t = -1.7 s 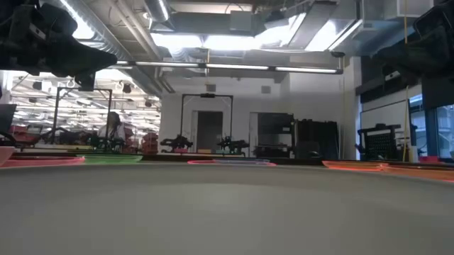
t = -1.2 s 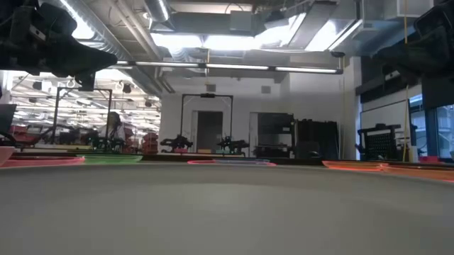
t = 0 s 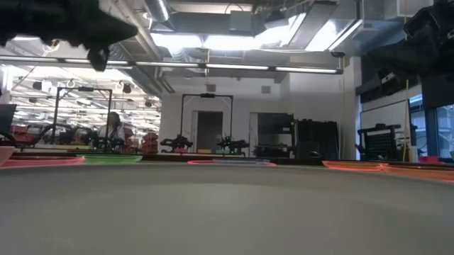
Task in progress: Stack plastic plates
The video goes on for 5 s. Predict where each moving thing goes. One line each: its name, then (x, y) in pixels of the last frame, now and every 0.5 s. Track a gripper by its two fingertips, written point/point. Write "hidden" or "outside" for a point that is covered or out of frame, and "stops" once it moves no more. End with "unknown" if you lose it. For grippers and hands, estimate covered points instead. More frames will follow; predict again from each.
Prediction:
dark green plate: hidden hidden hidden hidden hidden hidden hidden hidden (448, 161) (437, 114) (408, 79)
left gripper: (137, 31)/(132, 28) (175, 9)/(168, 5) outside outside outside outside outside outside outside outside outside
right gripper: (367, 55)/(371, 51) (382, 43)/(387, 38) outside outside outside (434, 86)/(419, 74) (444, 151)/(430, 142) (453, 174)/(445, 165) (451, 172)/(444, 159) (433, 124)/(424, 109) (422, 96)/(411, 79)

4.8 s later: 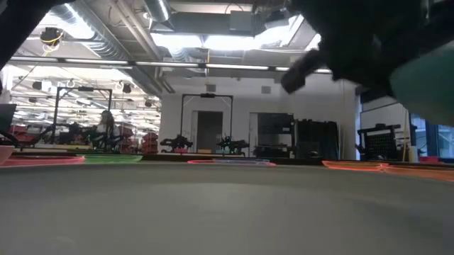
dark green plate: (430, 85) (376, 71) (331, 57) (307, 57) (254, 119) (232, 147) (227, 154) stops
opaque salmon plate: (5, 155) (5, 155) (5, 155) (5, 155) (5, 155) hidden hidden hidden hidden (8, 52) (96, 31)
right gripper: (422, 96)/(411, 79) outside outside outside outside (106, 81)/(94, 76) outside outside outside outside outside

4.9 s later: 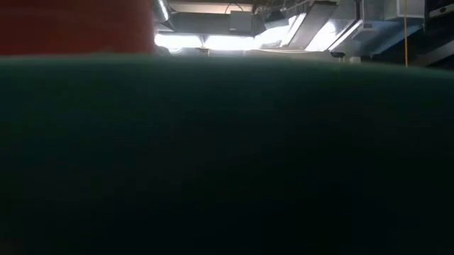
dark green plate: (227, 154) (227, 154) (227, 154) (227, 154) (227, 153) (227, 151) (227, 148) (227, 148) (227, 148) (228, 154) (231, 165)
opaque salmon plate: (75, 32) (183, 30) (193, 39) hidden hidden hidden hidden hidden hidden hidden hidden
left gripper: outside outside outside outside outside outside (261, 120)/(261, 103) (242, 142)/(242, 125) (231, 157)/(231, 145) (228, 162)/(228, 156) (235, 153)/(235, 149)

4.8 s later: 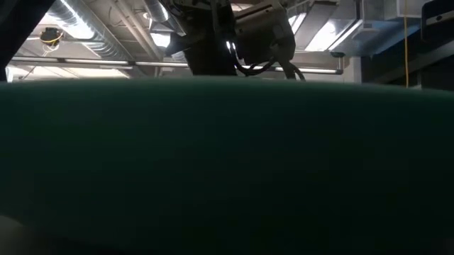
left gripper: (228, 162)/(228, 159) (245, 138)/(245, 135) (284, 64)/(279, 61) outside outside outside outside (87, 67)/(78, 66) (57, 124)/(61, 112) (51, 156)/(57, 143) (50, 161)/(54, 151)

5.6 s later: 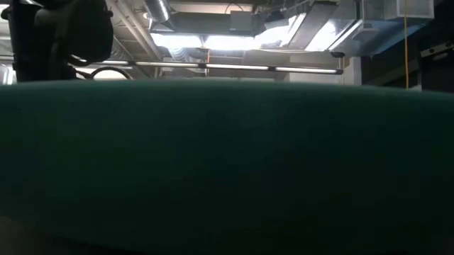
translucent pink plate: hidden hidden (155, 54) (248, 28) hidden hidden hidden hidden hidden hidden hidden
left gripper: (48, 161)/(51, 157) (82, 117)/(85, 113) (99, 14)/(110, 10) outside outside outside outside outside (238, 0)/(227, 0) (218, 0)/(208, 0) (198, 0)/(189, 0)
right gripper: outside outside outside outside outside outside outside outside (389, 85)/(383, 67) (403, 117)/(399, 100) (417, 149)/(416, 133)

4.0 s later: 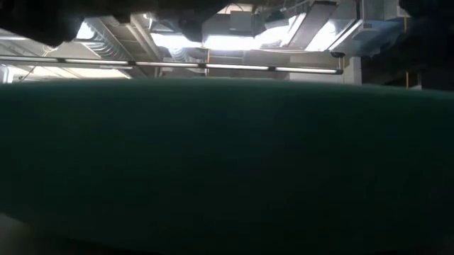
translucent orange plate: hidden hidden hidden hidden hidden hidden (323, 71) (304, 54) (276, 51) (249, 62) (234, 81)
left gripper: (238, 0)/(227, 0) (218, 0)/(208, 0) (198, 0)/(189, 0) (193, 0)/(183, 0) (192, 0)/(182, 0) (193, 0)/(183, 0) outside (143, 10)/(139, 3) (144, 11)/(140, 4) (146, 13)/(143, 5) (149, 11)/(145, 5)
right gripper: (389, 85)/(383, 67) (403, 117)/(399, 100) (417, 149)/(416, 133) (427, 172)/(427, 160) (429, 171)/(429, 166) (414, 143)/(414, 138) (373, 73)/(370, 67) (350, 34)/(343, 27) (338, 42)/(330, 34) (321, 62)/(313, 53) (327, 66)/(306, 61)

